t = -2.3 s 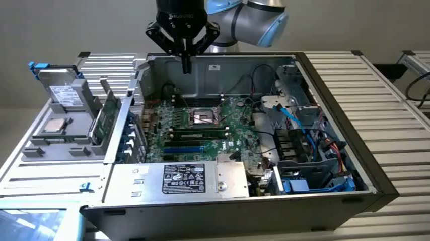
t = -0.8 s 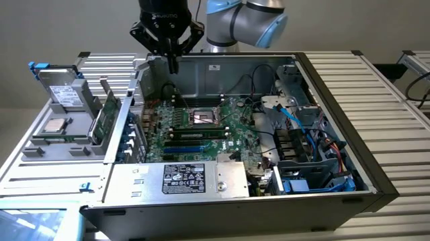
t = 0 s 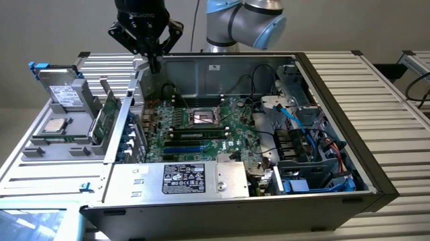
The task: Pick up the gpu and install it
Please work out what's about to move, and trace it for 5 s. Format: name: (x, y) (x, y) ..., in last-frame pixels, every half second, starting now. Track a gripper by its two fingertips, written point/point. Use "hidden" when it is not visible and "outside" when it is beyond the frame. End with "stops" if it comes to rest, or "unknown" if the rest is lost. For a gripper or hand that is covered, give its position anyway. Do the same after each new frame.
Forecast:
gripper: (158, 71)/(157, 71) (146, 71)/(145, 71) (135, 71)/(134, 71) (124, 71)/(123, 71) (113, 71)/(112, 71) (103, 73)/(102, 73) (94, 76)/(93, 76) (90, 79)/(89, 79) (89, 82)/(88, 82) (88, 84)/(87, 84) (87, 85)/(86, 85)

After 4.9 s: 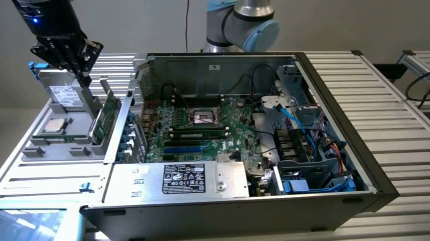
gripper: (87, 85)/(86, 85) (87, 85)/(86, 85) (87, 85)/(86, 85) (87, 85)/(86, 85) (90, 85)/(83, 85) (93, 85)/(80, 85) (91, 88)/(78, 88) (93, 92)/(80, 92) (94, 95)/(81, 95) (95, 99)/(83, 99) (96, 103)/(84, 102)

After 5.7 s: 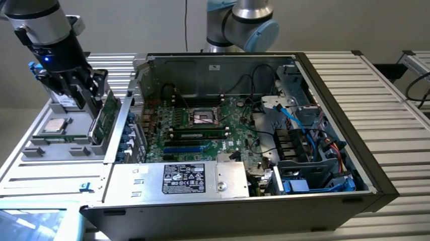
gripper: (99, 107)/(84, 107) (101, 110)/(86, 110) (102, 112)/(87, 112) (103, 114)/(88, 114) (105, 115)/(90, 115) (105, 114)/(90, 115) (106, 117)/(91, 117) (107, 118)/(92, 119) (107, 120)/(92, 120) (108, 120)/(94, 120) (110, 121)/(96, 121)

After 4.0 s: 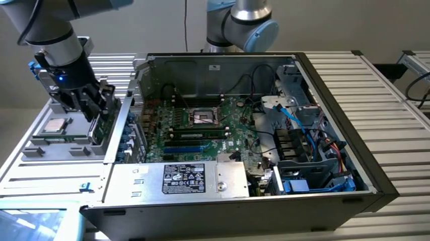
gripper: (107, 120)/(92, 120) (108, 120)/(94, 120) (110, 121)/(96, 121) (111, 121)/(97, 121) (111, 122)/(97, 122) (111, 122)/(97, 122) (111, 123)/(97, 123) (108, 123)/(100, 123) (108, 123)/(101, 123) (107, 122)/(100, 122) (104, 116)/(97, 116)

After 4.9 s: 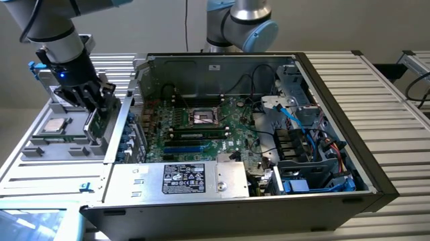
green graphics card: (99, 114) (96, 108) (92, 101) (89, 95) (86, 89) (85, 80) (85, 72) (86, 64) (96, 61) (106, 58) (116, 54)
gripper: (105, 117)/(98, 117) (102, 111)/(94, 111) (98, 104)/(90, 104) (95, 97)/(87, 97) (91, 89)/(83, 89) (90, 81)/(81, 81) (89, 72)/(80, 72) (92, 63)/(83, 63) (100, 54)/(90, 54) (110, 50)/(100, 50) (122, 49)/(112, 49)

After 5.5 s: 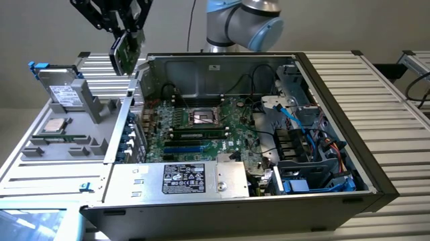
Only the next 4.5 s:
green graphics card: (126, 51) (137, 52) (149, 53) (160, 53) (171, 54) (182, 56) (195, 57) (207, 57) (220, 57) (228, 57)
gripper: (134, 49)/(124, 49) (146, 49)/(136, 49) (157, 49)/(148, 49) (168, 50)/(159, 50) (177, 51)/(167, 51) (189, 52)/(179, 52) (201, 53)/(191, 53) (213, 53)/(203, 53) (225, 53)/(215, 53) (232, 53)/(223, 53)

